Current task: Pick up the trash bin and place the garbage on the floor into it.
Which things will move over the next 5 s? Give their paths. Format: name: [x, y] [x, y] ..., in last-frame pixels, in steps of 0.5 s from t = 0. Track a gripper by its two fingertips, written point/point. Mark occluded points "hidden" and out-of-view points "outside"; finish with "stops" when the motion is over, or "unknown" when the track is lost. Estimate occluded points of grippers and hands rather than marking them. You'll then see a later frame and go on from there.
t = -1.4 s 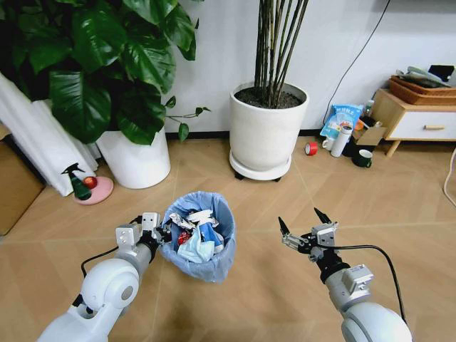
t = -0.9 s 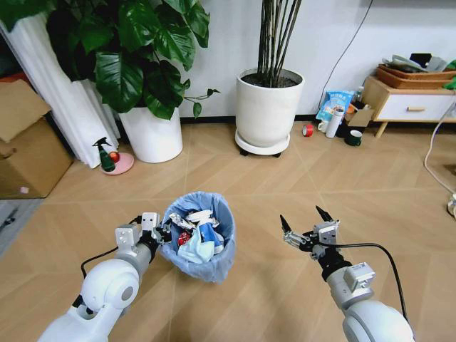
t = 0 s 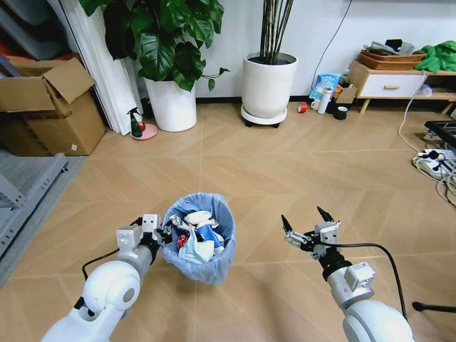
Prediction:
trash bin with blue liner: [198, 238] [198, 238] [197, 238] [197, 237] [196, 237] [197, 238] [195, 238] [181, 240] [167, 242] [158, 250] [154, 259]
robot's left gripper: [171, 222]/[172, 222] [171, 223]/[171, 223] [170, 223]/[170, 223] [169, 223]/[170, 223] [167, 223]/[167, 223] [169, 225]/[169, 225] [169, 224]/[169, 224] [159, 226]/[160, 226] [136, 237]/[136, 237] [120, 255]/[120, 255] [124, 257]/[124, 257]

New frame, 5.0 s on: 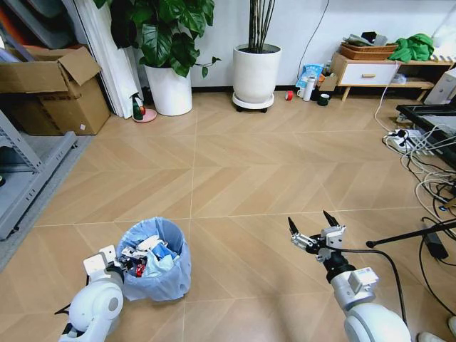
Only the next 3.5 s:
robot's left gripper: [124, 257]/[124, 257] [119, 261]/[128, 257] [111, 247]/[133, 235] [120, 217]/[153, 214] [136, 224]/[172, 224] [131, 236]/[163, 235] [138, 238]/[170, 239] [134, 223]/[167, 222]
robot's right gripper: [321, 212]/[291, 219] [322, 211]/[292, 218] [327, 206]/[296, 212] [366, 196]/[331, 196] [387, 195]/[347, 195] [379, 219]/[342, 220] [373, 217]/[336, 218] [377, 206]/[338, 206]

